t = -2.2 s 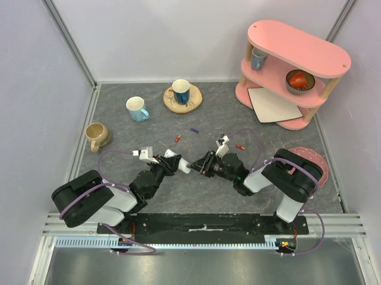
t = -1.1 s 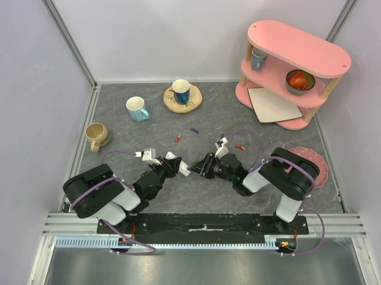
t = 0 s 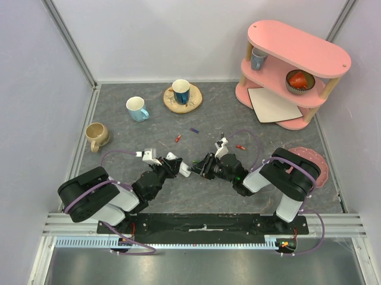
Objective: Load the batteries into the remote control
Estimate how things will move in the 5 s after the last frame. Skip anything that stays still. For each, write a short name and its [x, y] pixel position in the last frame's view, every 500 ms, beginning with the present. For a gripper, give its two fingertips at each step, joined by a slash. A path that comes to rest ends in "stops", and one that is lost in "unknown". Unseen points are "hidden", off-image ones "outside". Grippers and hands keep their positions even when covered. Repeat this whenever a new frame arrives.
white remote control: [179, 164] [179, 165] [178, 166] [178, 166] [178, 167] [178, 168] [175, 170] [169, 173] [166, 178] [162, 183] [178, 190]
white battery cover: [185, 170] [185, 170] [184, 171] [184, 172] [184, 173] [192, 185] [194, 189] stops
robot's left gripper: [178, 158]/[182, 158] [178, 158]/[181, 158] [178, 159]/[181, 159] [177, 160]/[181, 160] [177, 161]/[180, 160] [178, 162]/[181, 162] [174, 162]/[177, 161] [168, 167]/[171, 166] [162, 173]/[165, 172] [161, 176]/[164, 175] [181, 183]/[183, 183]
robot's right gripper: [188, 169]/[191, 170] [188, 169]/[191, 170] [188, 169]/[191, 170] [188, 169]/[191, 170] [188, 169]/[191, 170] [186, 165]/[191, 167] [191, 163]/[198, 163] [201, 182]/[210, 176] [194, 190]/[204, 178] [200, 171]/[214, 163] [224, 143]/[240, 142]

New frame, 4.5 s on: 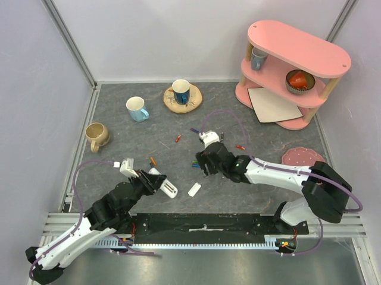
white remote control: [163, 183] [179, 191] [183, 192] [184, 192] [184, 191] [183, 190] stops
robot's left gripper: [162, 176]/[165, 175] [183, 184]/[184, 185] [187, 185]/[188, 187] [188, 187]/[189, 189] [186, 182]/[188, 184] [185, 183]/[187, 184] stops
robot's right gripper: [201, 167]/[215, 160] [229, 141]/[244, 140] [234, 143]/[249, 144] [235, 145]/[250, 147] [233, 145]/[246, 148] [235, 146]/[244, 148] [236, 149]/[244, 151] [227, 153]/[235, 156] [216, 160]/[224, 156] [218, 168]/[224, 162] [214, 169]/[222, 162]

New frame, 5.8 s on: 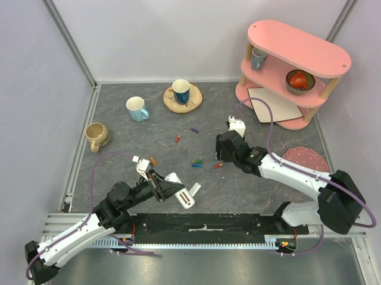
white remote control: [180, 191] [179, 189] [178, 189] [177, 189] [177, 189] [177, 189] [178, 189] [180, 189] [184, 185] [192, 177] [195, 173]
red-orange battery: [218, 165] [218, 165] hidden hidden hidden hidden hidden hidden hidden [217, 172] [205, 181]
robot's left gripper: [183, 183]/[184, 185] [182, 182]/[183, 183] [181, 181]/[182, 183] [179, 181]/[181, 182] [179, 181]/[181, 183] [180, 181]/[181, 183] [180, 181]/[182, 182] [181, 180]/[182, 182] [186, 180]/[187, 181] [194, 169]/[196, 169] [198, 164]/[199, 165]
robot's right gripper: [216, 152]/[229, 153] [219, 163]/[230, 167] [215, 163]/[225, 167] [214, 162]/[220, 164] [214, 163]/[221, 164] [216, 165]/[221, 165] [217, 165]/[221, 166] [220, 166]/[220, 166] [222, 167]/[222, 167] [219, 175]/[219, 175] [210, 185]/[210, 185]

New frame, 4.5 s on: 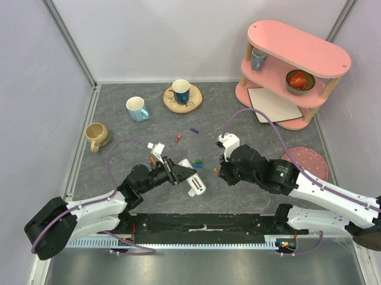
red-orange battery: [217, 172] [206, 180] [202, 182] [200, 182] [199, 182] [198, 182] [197, 182] [196, 183] [196, 183] hidden hidden
robot's right gripper: [219, 174]/[219, 174] [210, 185]/[210, 185] [204, 184]/[204, 184] [202, 183]/[202, 183] [200, 182]/[200, 182] stops

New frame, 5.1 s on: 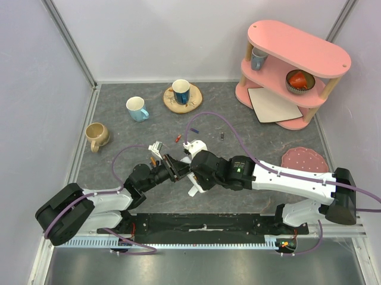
robot's right gripper: [198, 182]/[200, 181] [196, 183]/[200, 180] [194, 181]/[199, 177] [193, 178]/[199, 173] [198, 176]/[205, 171] [197, 168]/[206, 162] [206, 181]/[217, 173] [204, 186]/[213, 177] [201, 186]/[210, 178] [200, 187]/[209, 179] [199, 188]/[208, 180]

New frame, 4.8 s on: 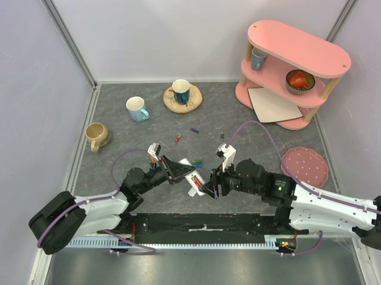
robot's right gripper: [200, 188]/[208, 180] [199, 189]/[206, 182] [198, 189]/[203, 183] [195, 187]/[200, 182] [194, 185]/[198, 181] [193, 186]/[196, 184] [189, 185]/[192, 182] [188, 185]/[194, 180] [190, 184]/[197, 179] [195, 181]/[202, 176] [196, 182]/[201, 178]

